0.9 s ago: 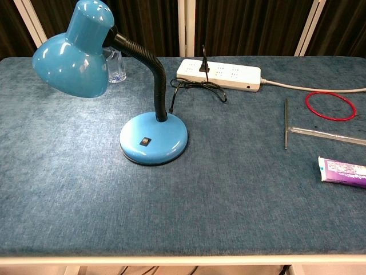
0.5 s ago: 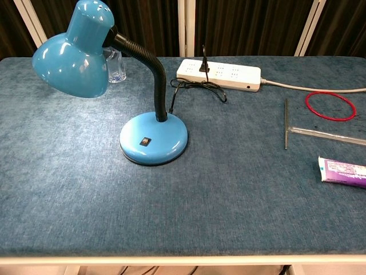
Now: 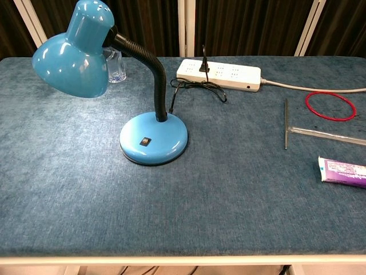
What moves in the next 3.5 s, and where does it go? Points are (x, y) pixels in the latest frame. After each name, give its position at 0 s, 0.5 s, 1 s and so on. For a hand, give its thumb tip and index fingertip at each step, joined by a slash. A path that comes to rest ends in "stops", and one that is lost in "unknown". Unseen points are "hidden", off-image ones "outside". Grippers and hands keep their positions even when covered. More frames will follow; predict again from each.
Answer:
white and black robot hand: outside (32, 177)/(64, 129) (93, 167)/(122, 125) (113, 170)/(140, 133) (117, 171)/(144, 137) (121, 172)/(148, 140) (108, 168)/(134, 136) (50, 157)/(77, 122)

